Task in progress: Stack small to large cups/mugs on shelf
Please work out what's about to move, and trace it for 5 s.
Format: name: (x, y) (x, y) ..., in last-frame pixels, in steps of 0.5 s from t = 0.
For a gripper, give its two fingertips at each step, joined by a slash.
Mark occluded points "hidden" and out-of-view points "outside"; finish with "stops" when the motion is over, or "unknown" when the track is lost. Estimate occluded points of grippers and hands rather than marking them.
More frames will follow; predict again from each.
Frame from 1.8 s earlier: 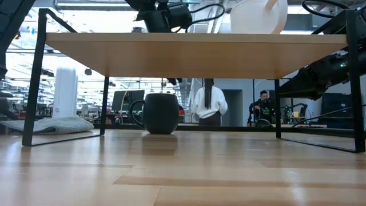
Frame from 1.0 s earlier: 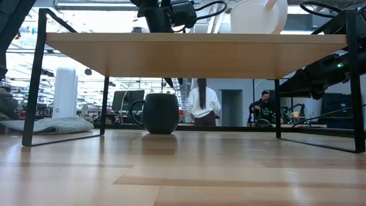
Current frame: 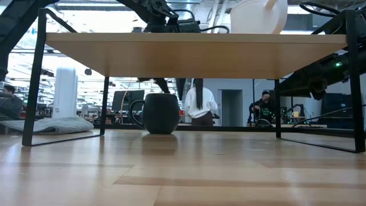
black rounded mug: (158, 114) (157, 114) (158, 114) (159, 114) (160, 114) (160, 114) (176, 97) (178, 69) (180, 42) (182, 17) (178, 13)
left gripper: (171, 100)/(181, 101) (173, 102)/(178, 105) (174, 103)/(178, 105) (175, 104)/(179, 106) (176, 105)/(179, 106) (176, 105)/(179, 106) (186, 87)/(190, 88) (183, 61)/(187, 62) (179, 35)/(183, 36) (176, 13)/(180, 14) (170, 9)/(171, 11)

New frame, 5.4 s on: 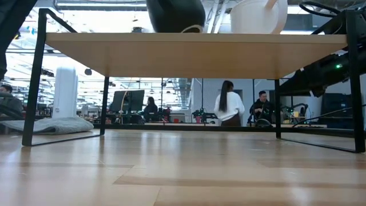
black rounded mug: (176, 11) (182, 15) (184, 16) (186, 16) (187, 16) (188, 17) (190, 17) (192, 17) stops
left gripper: (166, 9)/(166, 11) (170, 10)/(168, 12) (171, 11)/(169, 13) (171, 11)/(169, 14) (171, 12)/(168, 15) (170, 13)/(168, 16) (166, 17)/(162, 21) stops
right gripper: (276, 90)/(276, 95) (278, 94)/(278, 100) (279, 103)/(280, 108) stops

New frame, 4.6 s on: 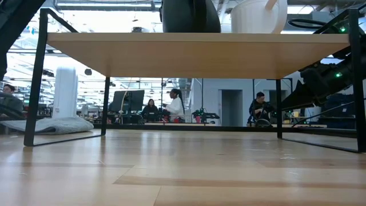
black rounded mug: (192, 17) (194, 17) (194, 17) (196, 17) (198, 17) (200, 17) stops
left gripper: (166, 18)/(162, 22) (169, 18)/(164, 22) (169, 18)/(164, 22) (173, 16)/(168, 21) (183, 9)/(175, 12) (188, 6)/(178, 9) (192, 3)/(180, 6) outside outside outside outside

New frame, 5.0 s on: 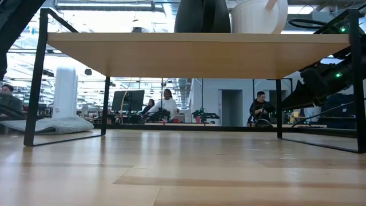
left gripper: outside outside outside outside outside outside (112, 14)/(106, 11) (110, 19)/(100, 11) (108, 24)/(94, 11) (109, 27)/(97, 17) (95, 25)/(91, 24)
right gripper: (279, 105)/(280, 110) (279, 105)/(280, 110) (279, 105)/(280, 110) (279, 105)/(280, 110) (279, 106)/(280, 110) (278, 106)/(279, 112) (281, 104)/(282, 110) (291, 91)/(294, 100) (301, 77)/(306, 91) (329, 43)/(336, 54) outside

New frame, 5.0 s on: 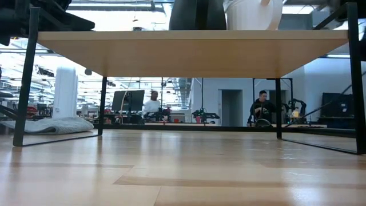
left gripper: (95, 25)/(91, 24) (94, 32)/(91, 31) (92, 34)/(90, 33) (90, 36)/(87, 35) stops

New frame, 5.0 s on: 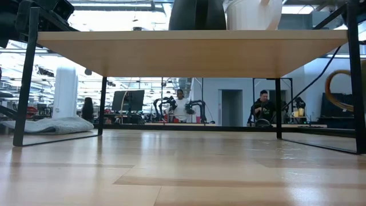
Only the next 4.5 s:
ochre and green mug: (359, 94) (339, 96) (303, 98) (261, 92) (224, 75) (197, 73) (179, 72) (174, 83) (180, 85) (179, 86)
left gripper: (89, 36)/(87, 35) (89, 36)/(87, 35) (89, 37)/(87, 35) (89, 37)/(87, 36) (89, 37)/(87, 36) (81, 60)/(90, 37) (79, 65)/(90, 37) stops
right gripper: outside (347, 84)/(352, 85) (310, 86)/(315, 87) (272, 79)/(277, 81) (238, 65)/(242, 68) (212, 63)/(216, 66) (195, 63)/(199, 65) (190, 73)/(194, 75) (196, 76)/(200, 78) (195, 78)/(199, 80)

